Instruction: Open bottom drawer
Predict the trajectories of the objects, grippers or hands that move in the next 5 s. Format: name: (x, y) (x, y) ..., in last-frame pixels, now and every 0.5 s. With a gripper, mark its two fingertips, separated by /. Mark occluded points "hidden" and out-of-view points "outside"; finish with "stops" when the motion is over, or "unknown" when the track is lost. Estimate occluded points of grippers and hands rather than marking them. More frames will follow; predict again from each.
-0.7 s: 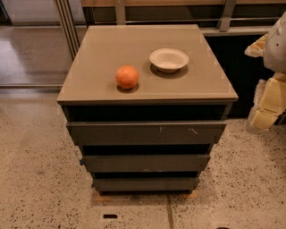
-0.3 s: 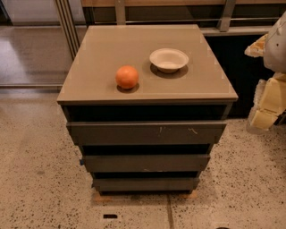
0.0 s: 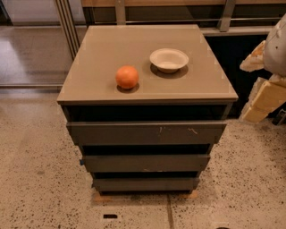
robot gripper: (240, 68)/(242, 120) (221, 121)/(222, 131) (209, 146)/(210, 142) (202, 157)/(202, 153) (196, 171)/(196, 168) (188, 185)/(189, 183) (177, 196)/(178, 194) (174, 203)/(174, 200) (174, 204)/(174, 201) (173, 202)/(173, 203) (171, 188)/(169, 209)

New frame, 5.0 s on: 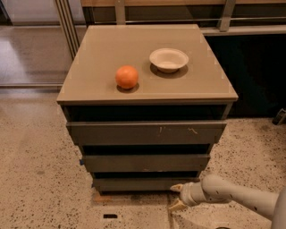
gray drawer: (146, 183) (146, 183) (146, 183) (146, 183) (146, 183) (146, 183) (146, 183) (146, 184) (146, 186) (146, 189) (147, 194)
robot gripper: (171, 188)/(169, 209) (172, 177)/(169, 211) (171, 173)/(167, 209) (168, 173)/(164, 206) (167, 173)/(163, 205) (167, 173)/(163, 205) (167, 174)/(163, 206) (167, 175)/(163, 208) (168, 179)/(165, 212) (170, 186)/(168, 219) (173, 195)/(173, 227)

